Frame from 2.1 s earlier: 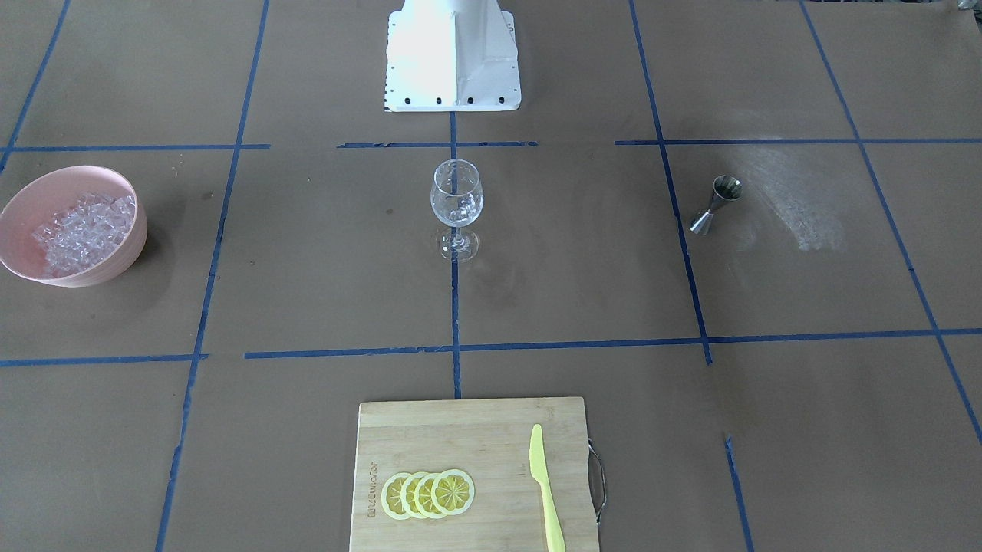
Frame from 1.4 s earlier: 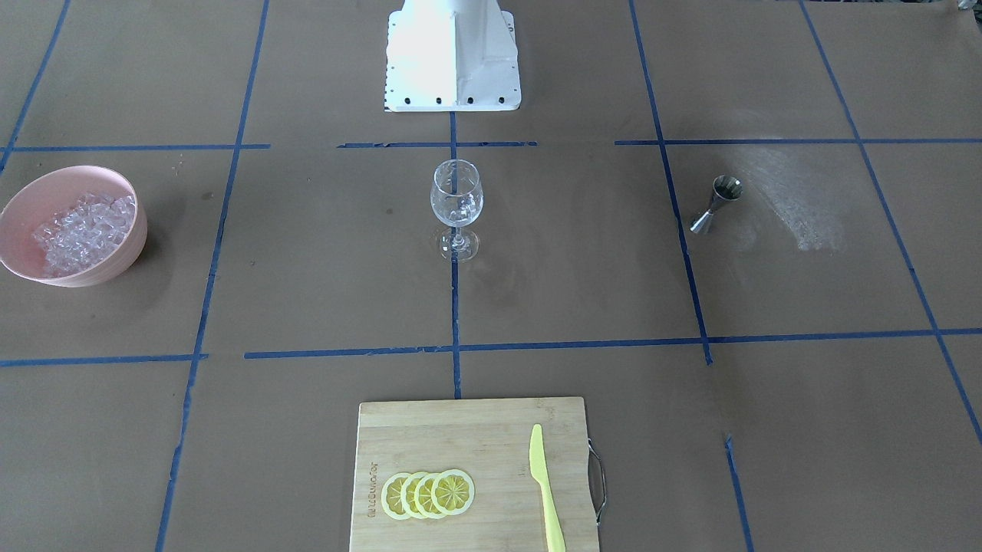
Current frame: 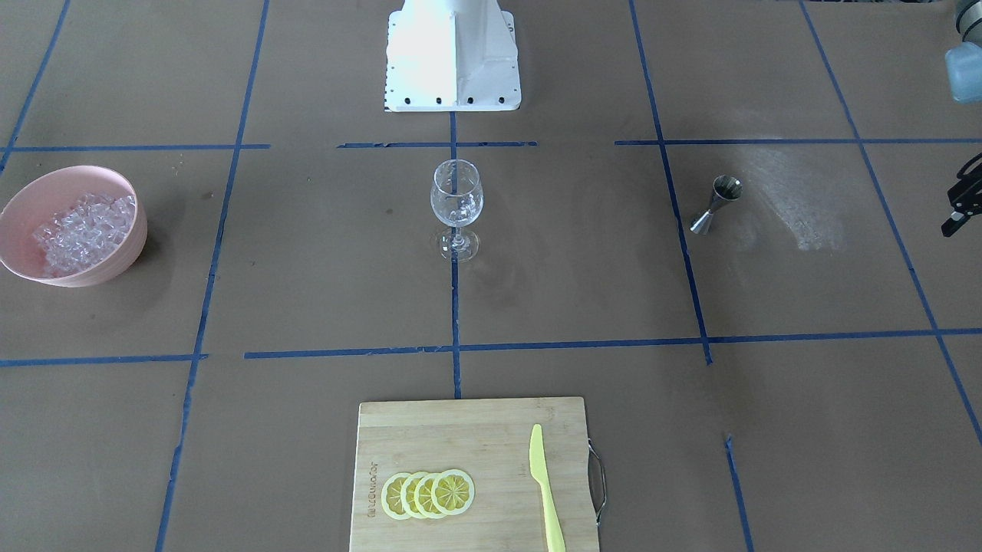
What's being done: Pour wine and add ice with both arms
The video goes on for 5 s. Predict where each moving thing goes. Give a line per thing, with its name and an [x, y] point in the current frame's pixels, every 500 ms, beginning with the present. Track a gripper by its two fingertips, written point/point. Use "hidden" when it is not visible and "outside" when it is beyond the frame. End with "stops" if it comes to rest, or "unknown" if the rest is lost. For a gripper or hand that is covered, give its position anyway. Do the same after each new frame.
robot's left gripper: outside/[952, 233] [928, 243]/[869, 220] [843, 205]/[794, 182] [794, 180]/[748, 158] [770, 174]/[723, 155] [752, 171]/[702, 158] [740, 184]/[691, 175] [736, 189]/[688, 180] [741, 193]/[692, 186] [744, 205]/[694, 200] [742, 212]/[694, 208]

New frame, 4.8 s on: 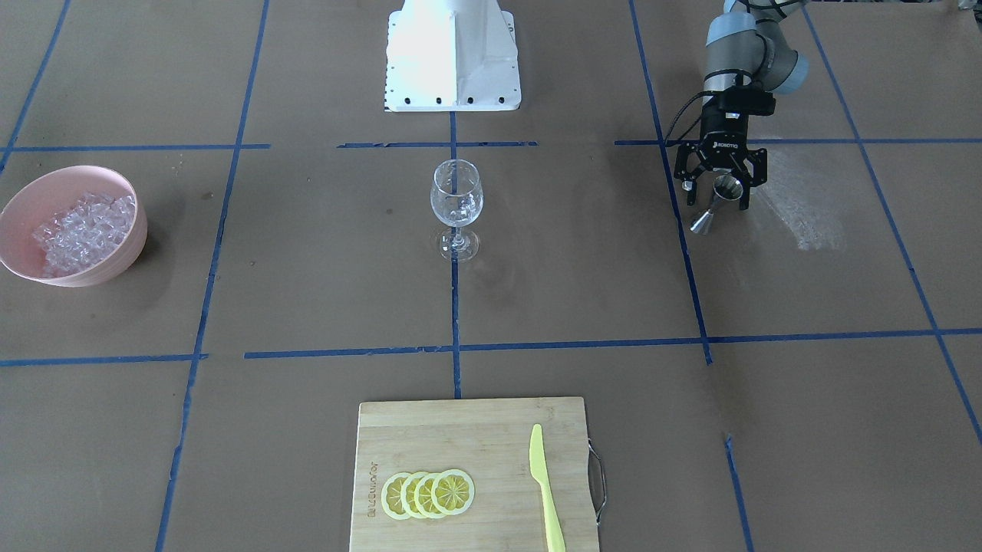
steel jigger: [717, 202] [719, 203] [722, 204] [724, 205] [690, 215] [624, 202] [555, 186] [522, 173] [508, 163] [508, 170] [508, 176]
robot's left gripper: [742, 209]/[693, 205] [739, 215]/[695, 211] [730, 219]/[701, 217] [724, 221]/[712, 220] [698, 233]/[685, 232] [622, 229]/[609, 226] [550, 206]/[538, 201] [529, 197]/[518, 193] [513, 186]/[502, 183] [505, 191]/[498, 190] [515, 199]/[510, 199]

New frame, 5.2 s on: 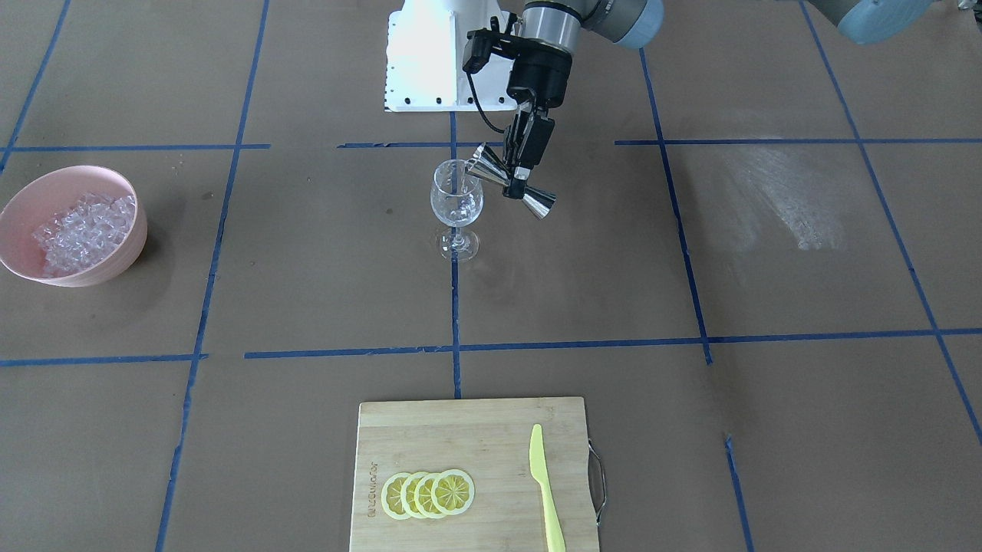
steel jigger: [508, 179] [506, 179] [504, 179] [502, 178] [513, 177] [525, 175] [563, 178] [621, 187] [672, 197] [722, 208] [741, 212]
robot's left gripper: [515, 200]/[511, 200] [512, 199]/[510, 200] [511, 199]/[511, 199] [506, 198]/[509, 198] [504, 195]/[507, 195] [515, 189]/[511, 190] [580, 202]/[569, 201] [676, 212]/[663, 210] [733, 224]/[720, 221] [736, 230]/[724, 226] [736, 231]/[725, 228]

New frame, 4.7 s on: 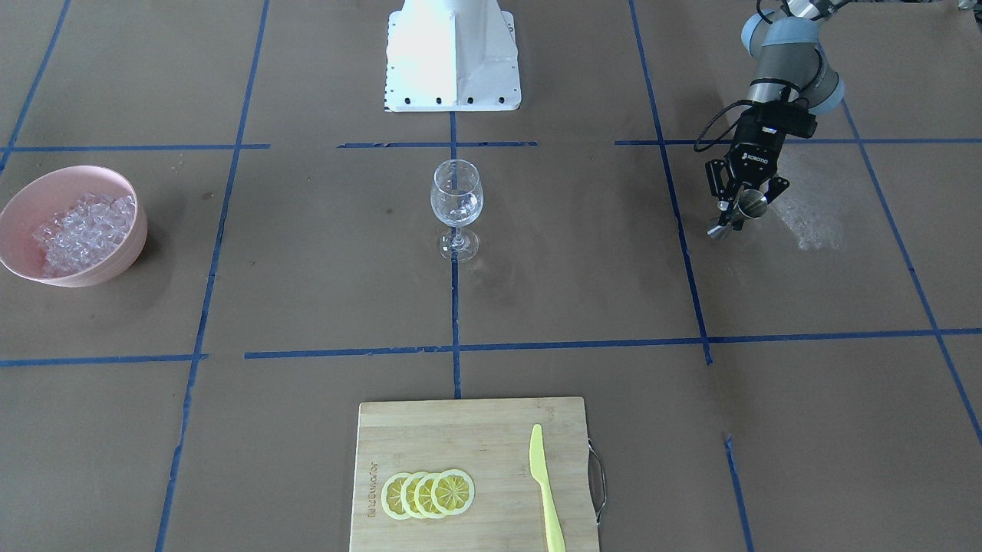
robot's left gripper: [735, 230]/[723, 226] [737, 231]/[726, 229] [737, 228]/[726, 225] [731, 219]/[720, 217] [727, 217]/[716, 215] [727, 218]/[716, 215] [726, 217]/[715, 215] [731, 218]/[708, 213] [740, 215]/[695, 204] [753, 192]/[705, 174] [830, 185]/[779, 166]

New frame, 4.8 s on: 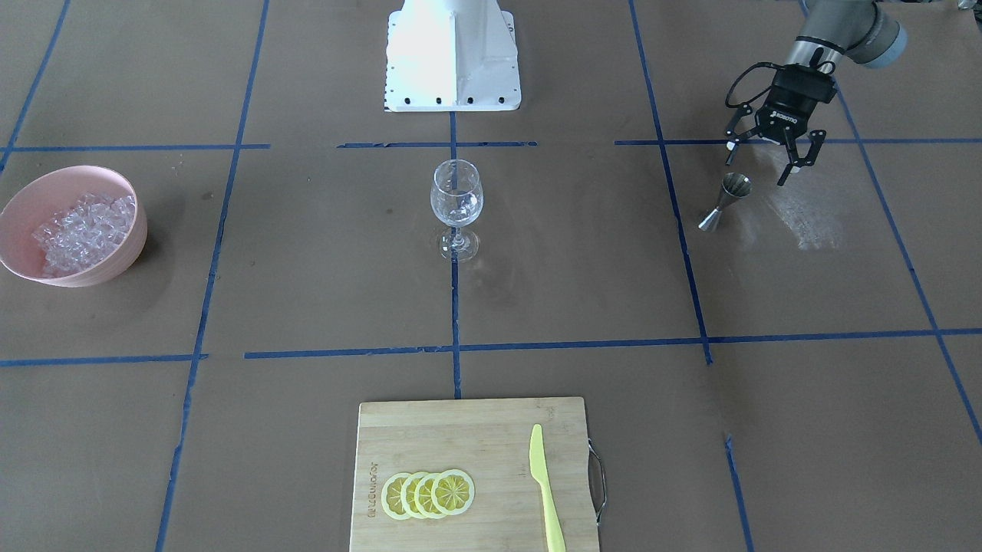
clear ice cube: [80, 221] [80, 221] [80, 221] [80, 221] [80, 221] [83, 220] [131, 215] [180, 209] [232, 203] [374, 172] [425, 188]
robot's left gripper: [795, 184]/[745, 165] [881, 190]/[827, 170] [920, 215]/[862, 194] [928, 215]/[869, 195] [930, 216]/[870, 195] [931, 215]/[871, 195] [931, 214]/[871, 194] [933, 213]/[872, 192] [937, 214]/[875, 195] stops
robot's right gripper: outside [27, 208]/outside [96, 199]/[38, 211] [111, 209]/[55, 223] [110, 211]/[58, 230] [107, 215]/[63, 233] [96, 223]/[80, 230] [99, 211]/[82, 219] [245, 206]/[230, 212] [418, 164]/[402, 168] [467, 158]/[450, 161]

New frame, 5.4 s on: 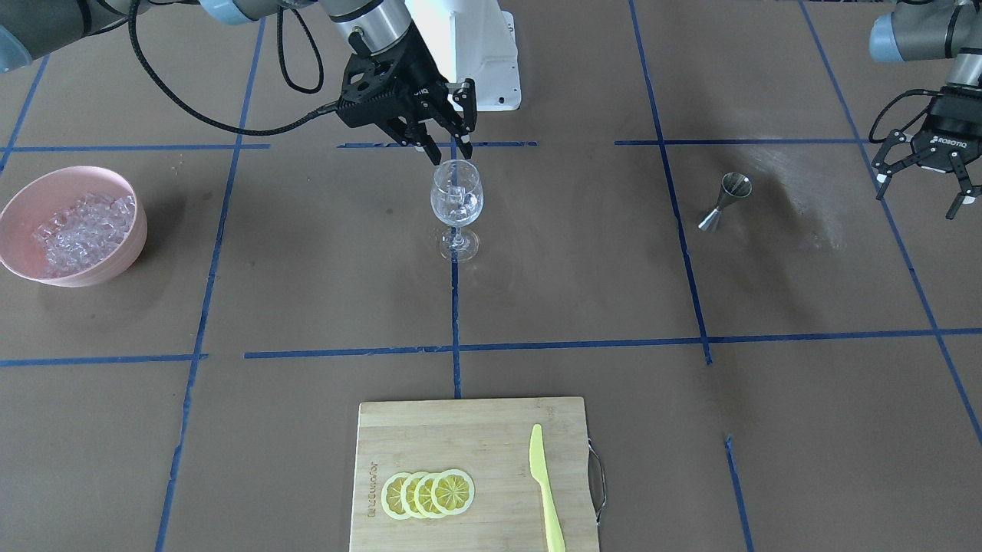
robot's left gripper: [947, 217]/[882, 199] [946, 217]/[881, 200] [924, 224]/[863, 204] [948, 247]/[884, 227] outside/[958, 229] outside/[980, 213] outside/[959, 188] outside/[968, 157] outside outside outside
robot's right gripper: [469, 160]/[450, 164] [455, 160]/[399, 171] [294, 208]/[235, 218] [75, 258]/[4, 275] outside outside outside outside stops

